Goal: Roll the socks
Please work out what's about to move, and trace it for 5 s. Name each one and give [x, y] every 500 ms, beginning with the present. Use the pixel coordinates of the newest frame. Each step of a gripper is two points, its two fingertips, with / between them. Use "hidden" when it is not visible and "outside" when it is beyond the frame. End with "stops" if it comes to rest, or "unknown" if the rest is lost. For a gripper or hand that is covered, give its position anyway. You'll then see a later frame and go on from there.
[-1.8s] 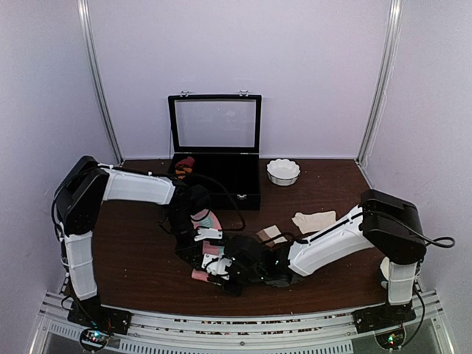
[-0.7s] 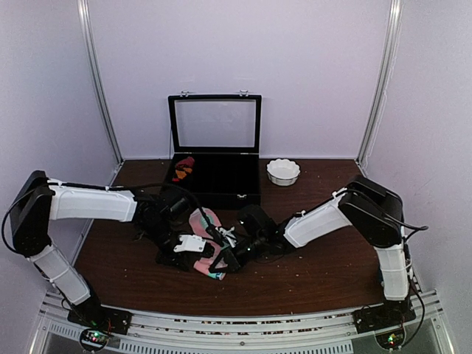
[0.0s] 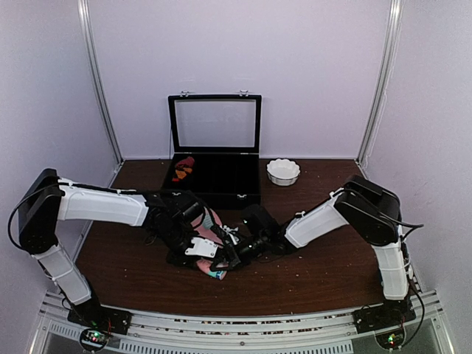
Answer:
pink and teal sock: [210, 245] [210, 245] [213, 245] [216, 245] [219, 247] [220, 248] [220, 249] [219, 249] [219, 249] [217, 249] [215, 248]
left gripper: [196, 270]/[204, 263] [193, 264]/[201, 257] [201, 271]/[207, 265] [204, 269]/[209, 265] stops
right gripper: [210, 268]/[213, 271] [210, 268]/[213, 271] [210, 268]/[213, 271] [215, 264]/[218, 268] [238, 267]/[242, 273] [264, 257]/[276, 273] [251, 261]/[262, 274] [225, 273]/[231, 280] [219, 277]/[223, 285] [218, 273]/[223, 280] [216, 269]/[221, 274]

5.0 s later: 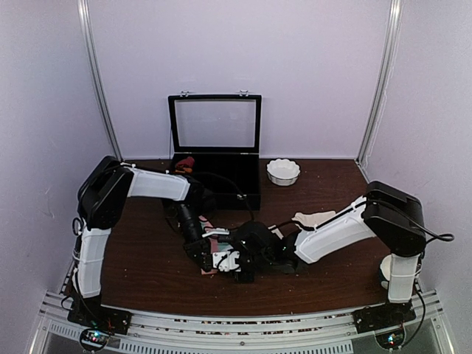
pink and teal sock: [215, 248] [212, 246] [209, 257] [211, 257] [212, 257] [212, 257] [215, 256] [217, 256] [219, 256] [221, 256] [224, 256]
left gripper: [205, 271]/[209, 268] [192, 249]/[197, 246] [194, 249]/[198, 247] [188, 229]/[198, 228] [184, 229]/[195, 225] [190, 260]/[195, 254] [200, 280]/[204, 276] [202, 281]/[206, 277] [204, 282]/[208, 279] [208, 282]/[212, 278] [208, 281]/[213, 278]
right gripper: [216, 269]/[221, 274] [217, 268]/[219, 272] [214, 286]/[218, 290] [213, 285]/[217, 288] [213, 282]/[216, 286] [213, 279]/[216, 282] [214, 277]/[217, 280] [216, 275]/[219, 279] [218, 272]/[221, 276] [224, 269]/[227, 273] [236, 270]/[239, 274]

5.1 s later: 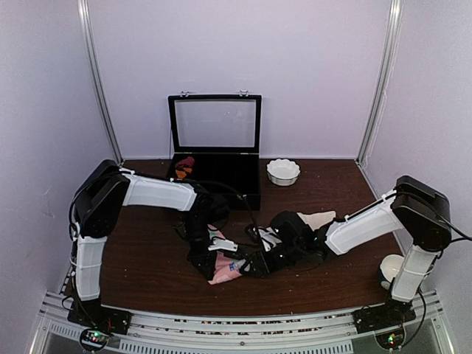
left gripper: [209, 280]/[213, 277] [208, 270]/[213, 266] [216, 252]/[220, 248] [218, 250]/[222, 246] [222, 247]/[226, 244] [223, 245]/[227, 242] [221, 243]/[226, 239] [203, 223]/[210, 218] [181, 214]/[192, 206] [208, 274]/[217, 265] [222, 275]/[227, 271]
right gripper: [239, 270]/[243, 274] [249, 301]/[260, 307] [243, 281]/[253, 289] [231, 279]/[238, 285] [226, 277]/[230, 282] [227, 276]/[230, 280] [227, 277]/[230, 282] [226, 277]/[229, 281] [226, 276]/[229, 281] [227, 276]/[230, 280] [231, 275]/[234, 279]

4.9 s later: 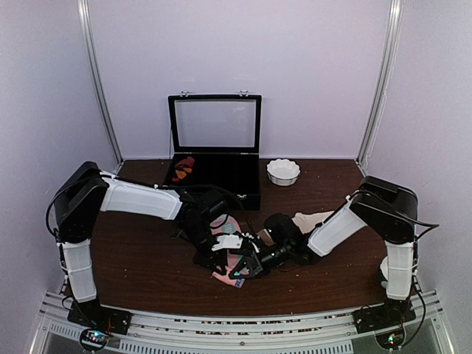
pink and teal sock: [230, 251] [237, 250] [239, 250] [240, 251] [240, 251] [239, 250] [237, 248] [235, 246] [230, 249] [225, 259] [227, 259]
left gripper: [221, 275]/[226, 271] [231, 273]/[235, 270] [232, 272]/[236, 269] [232, 271]/[237, 268] [232, 271]/[237, 268] [232, 270]/[236, 267] [228, 269]/[233, 266] [221, 263]/[226, 259] [210, 247]/[215, 243] [214, 245]/[218, 243] [217, 240]/[222, 238]
right gripper: [229, 275]/[232, 280] [240, 274]/[243, 278] [258, 277]/[266, 288] [276, 281]/[290, 297] [248, 272]/[246, 291] [241, 267]/[235, 284] [238, 268]/[236, 280] [235, 269]/[236, 276] [233, 276]/[235, 282] [226, 289]/[229, 293] [222, 284]/[225, 288]

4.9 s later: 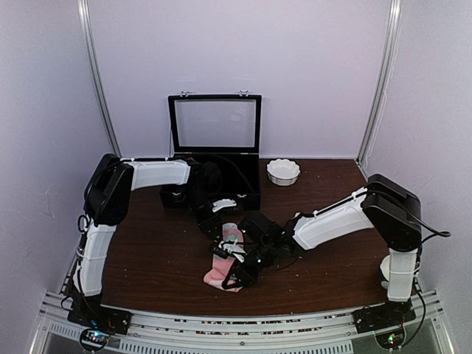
pink and teal sock: [226, 259] [227, 257] [229, 255] [231, 253] [233, 251] [238, 249] [238, 251] [237, 251] stops
left gripper: [218, 242]/[223, 239] [211, 231]/[216, 228] [213, 244]/[218, 241] [215, 257]/[220, 254] [218, 270]/[222, 267] [228, 267]/[232, 264] [226, 271]/[230, 268] [222, 273]/[226, 271] [221, 272]/[226, 270] [221, 271]/[225, 269] [214, 267]/[219, 265]
right gripper: [222, 285]/[225, 288] [223, 282]/[226, 285] [224, 278]/[227, 281] [224, 274]/[227, 277] [225, 270]/[228, 274] [233, 263]/[237, 269] [239, 279]/[248, 286] [266, 277]/[280, 292] [252, 269]/[252, 291] [230, 271]/[229, 284] [225, 271]/[228, 278]

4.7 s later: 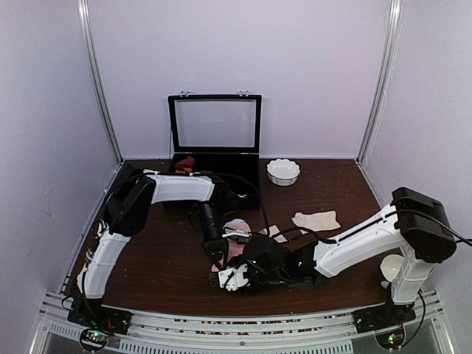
pink and teal sock: [235, 250] [234, 248] [233, 247] [234, 247] [237, 250] [240, 251] [246, 252] [254, 252] [258, 254] stops
left gripper: [221, 271]/[225, 268] [211, 265]/[215, 263] [201, 260]/[206, 257] [194, 259]/[199, 255] [214, 270]/[220, 264] [225, 267]/[230, 263] [234, 266]/[239, 263] [233, 276]/[238, 273] [219, 265]/[225, 264] [194, 233]/[204, 235] [175, 217]/[186, 219]
right gripper: [225, 273]/[227, 281] [225, 270]/[228, 277] [225, 267]/[228, 272] [227, 264]/[230, 268] [231, 263]/[234, 267] [233, 263]/[236, 267] [241, 265]/[244, 269] [252, 276]/[258, 281] [262, 276]/[276, 287] [272, 255]/[290, 274] [270, 268]/[290, 285]

